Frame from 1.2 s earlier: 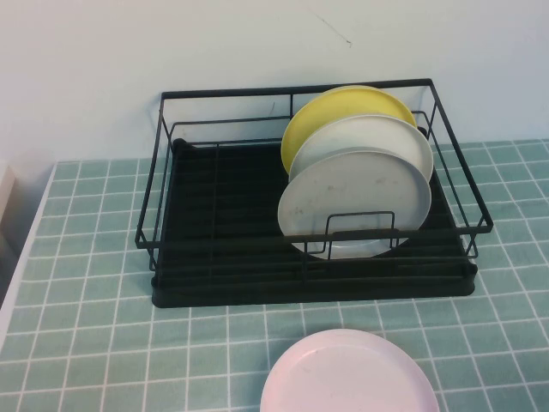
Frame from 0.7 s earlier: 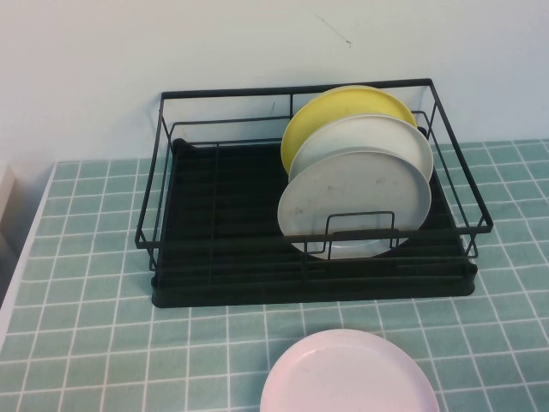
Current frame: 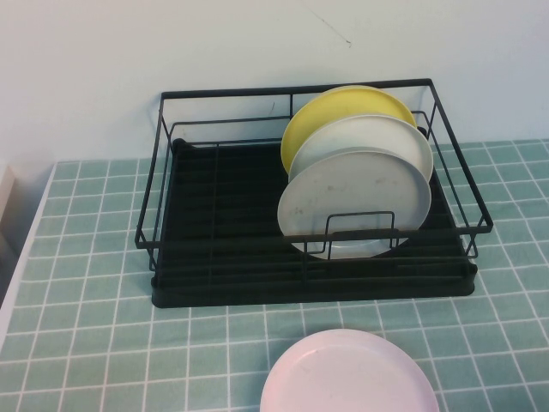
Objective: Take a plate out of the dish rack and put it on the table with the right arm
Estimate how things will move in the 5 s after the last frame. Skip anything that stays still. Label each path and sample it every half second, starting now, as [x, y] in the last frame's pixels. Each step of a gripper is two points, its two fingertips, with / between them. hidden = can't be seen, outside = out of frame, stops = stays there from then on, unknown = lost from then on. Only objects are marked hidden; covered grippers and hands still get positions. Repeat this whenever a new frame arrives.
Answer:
grey plate: [354, 204] [354, 204] [354, 204] [354, 204] [354, 204] [354, 204] [354, 203] [382, 142] [385, 178] [366, 303] [351, 392]
robot's right gripper: outside outside outside outside [462, 152]/[469, 114] [391, 167]/[395, 123] [375, 162]/[378, 146] [403, 55]/[407, 47] [465, 228]/[470, 225] [449, 356]/[454, 353] [407, 358]/[413, 352]

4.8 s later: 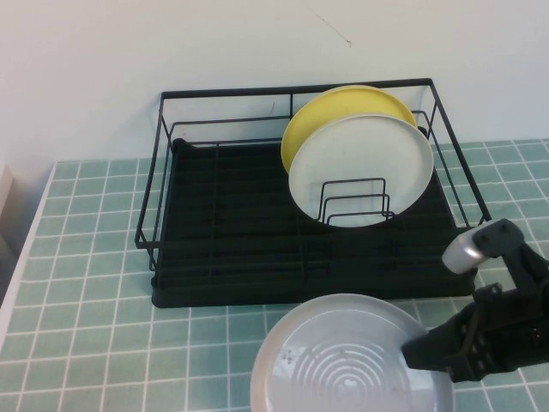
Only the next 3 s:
grey plate: [353, 386] [349, 402] [348, 409] stops
robot's right gripper: [414, 354]/[418, 351] [396, 354]/[413, 334] [493, 318]/[495, 313] outside outside outside outside

